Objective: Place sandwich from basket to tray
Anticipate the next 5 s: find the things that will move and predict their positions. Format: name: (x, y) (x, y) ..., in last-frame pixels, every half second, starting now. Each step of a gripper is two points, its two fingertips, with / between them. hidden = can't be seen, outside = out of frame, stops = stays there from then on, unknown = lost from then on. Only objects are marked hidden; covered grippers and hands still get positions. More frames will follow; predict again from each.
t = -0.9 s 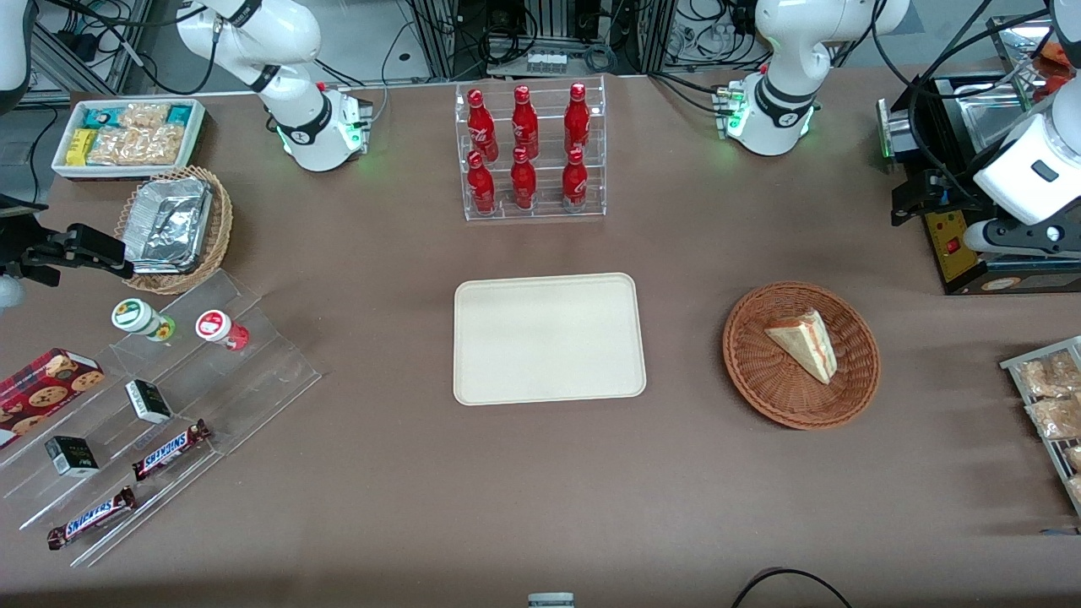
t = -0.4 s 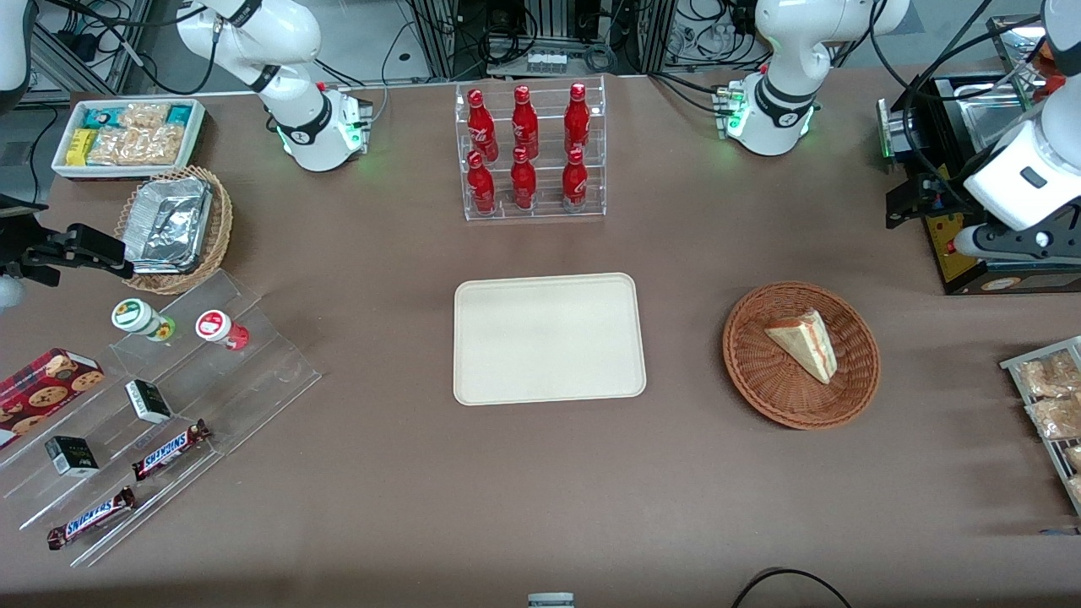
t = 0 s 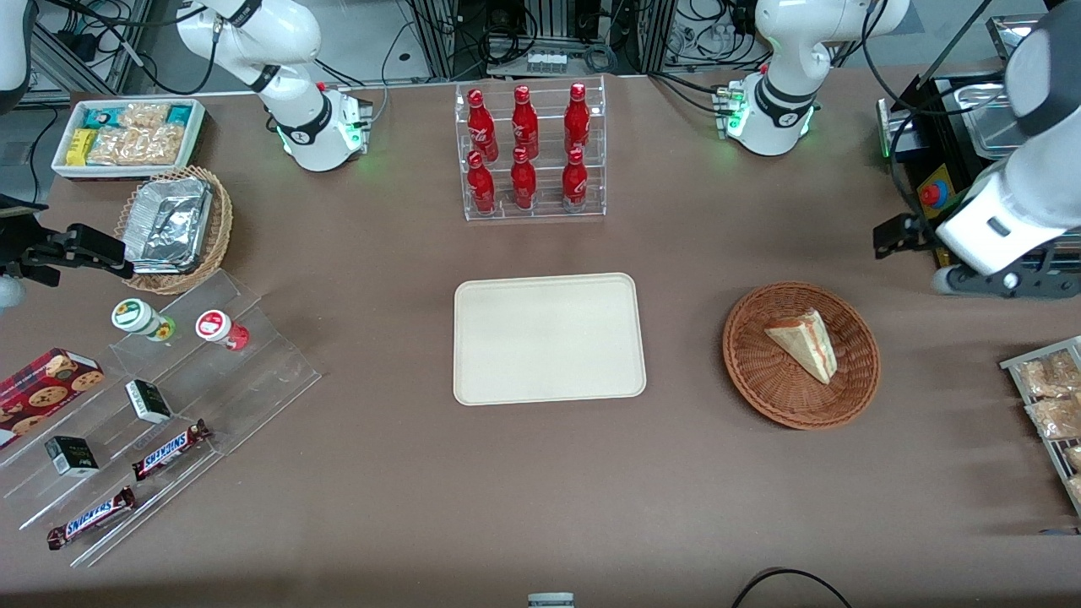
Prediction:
triangular sandwich: (806, 345) (806, 345) (806, 345) (806, 345) (806, 345) (806, 345) (806, 345) (806, 345) (807, 346) (793, 344) (714, 341)
gripper: (880, 253)/(948, 257) (849, 291)/(908, 293) (831, 310)/(884, 299) (827, 332)/(867, 304) (814, 338)/(848, 307) (806, 347)/(837, 317) (799, 348)/(829, 318) (795, 343)/(817, 321) (803, 338)/(812, 329) (791, 333)/(798, 328) (711, 322)/(719, 319)

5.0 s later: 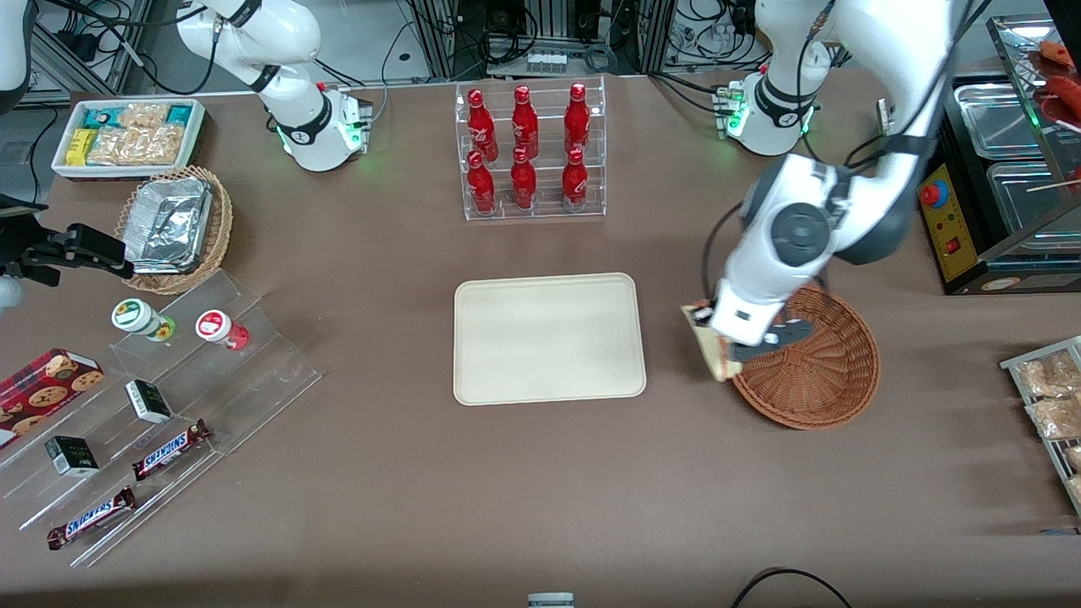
triangular sandwich: (714, 341) (645, 336) (576, 332) (561, 334) (557, 337) stops
gripper: (711, 322)/(719, 319) (625, 309)/(633, 308) (565, 309)/(573, 308) (551, 323)/(559, 322) (546, 321)/(554, 320) (547, 326)/(560, 324) (527, 331)/(571, 325) (532, 319)/(583, 313) (583, 315)/(641, 307) (669, 322)/(729, 315) (761, 290)/(824, 285)

